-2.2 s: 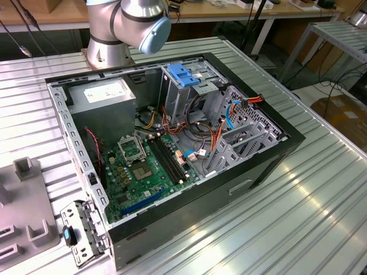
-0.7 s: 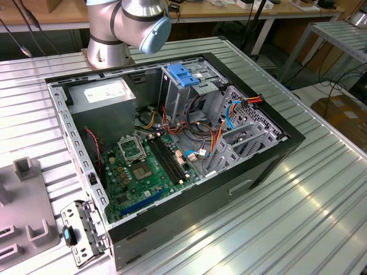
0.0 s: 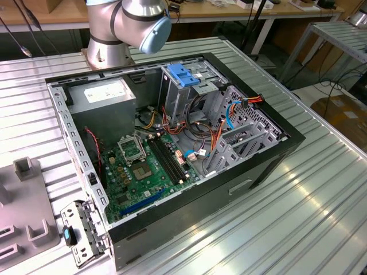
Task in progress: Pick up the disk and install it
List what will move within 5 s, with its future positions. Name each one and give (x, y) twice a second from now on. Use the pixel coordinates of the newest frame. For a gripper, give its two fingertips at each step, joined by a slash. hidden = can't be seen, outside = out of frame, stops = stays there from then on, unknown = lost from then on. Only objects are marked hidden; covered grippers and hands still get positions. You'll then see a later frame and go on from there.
hard disk in blue caddy: hidden hidden hidden hidden hidden hidden hidden hidden (1, 87) (3, 81) (5, 76)

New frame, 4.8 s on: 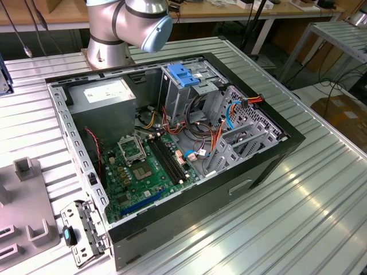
hard disk in blue caddy: (5, 78) (6, 74) (7, 70) (9, 65) (10, 61) (12, 58) (14, 55) (15, 53) (17, 52) stops

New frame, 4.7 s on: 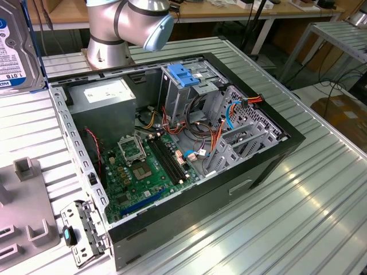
hard disk in blue caddy: (18, 51) (18, 51) (18, 51) (20, 50) (21, 49) (23, 49) (24, 48) stops

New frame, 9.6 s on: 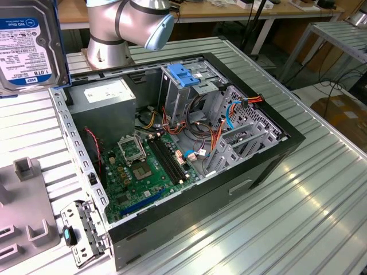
hard disk in blue caddy: (31, 45) (32, 44) (32, 44) (33, 44) (33, 44) (35, 43) (40, 42) (54, 41) (69, 39) (82, 38) (95, 37)
gripper: outside outside outside outside outside outside (4, 18)/(7, 30) (23, 17)/(27, 28) (43, 16)/(48, 27) (61, 15)/(66, 25) (73, 14)/(79, 24)

